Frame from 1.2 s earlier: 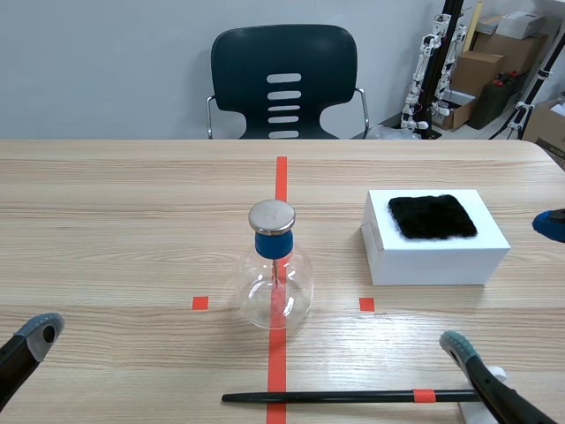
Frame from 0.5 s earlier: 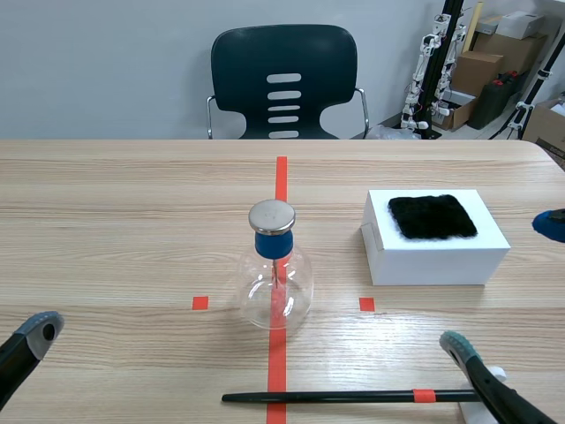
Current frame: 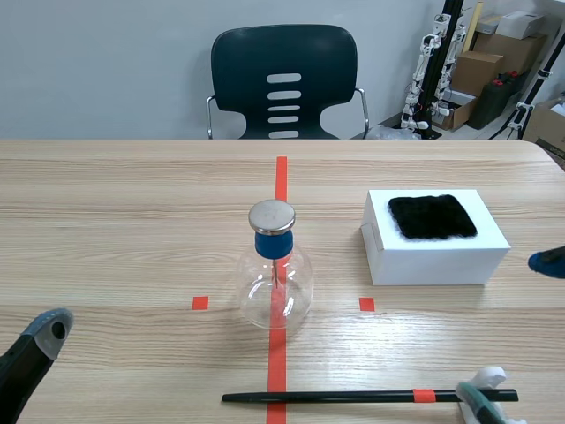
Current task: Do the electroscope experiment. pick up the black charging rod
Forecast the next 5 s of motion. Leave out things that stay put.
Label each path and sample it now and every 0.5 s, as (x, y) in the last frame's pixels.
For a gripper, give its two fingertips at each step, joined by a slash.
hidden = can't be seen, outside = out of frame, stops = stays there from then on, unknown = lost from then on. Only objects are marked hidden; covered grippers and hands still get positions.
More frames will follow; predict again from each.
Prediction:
robot's left gripper: (2, 259)/(63, 310) (14, 273)/(76, 322) (35, 301)/(98, 336) (42, 307)/(108, 345) (59, 313)/(122, 357) (66, 327)/(124, 382) (79, 334)/(133, 398) (80, 326)/(135, 389) (90, 324)/(142, 390) (91, 324)/(143, 391) (80, 329)/(133, 397)
robot's right gripper: (468, 396)/(535, 282) (456, 368)/(484, 253) (418, 394)/(428, 276) outside/(438, 325) outside/(422, 352) outside/(415, 350) outside/(409, 349) outside/(413, 355) outside/(418, 384) outside/(419, 386) (422, 422)/(420, 402)

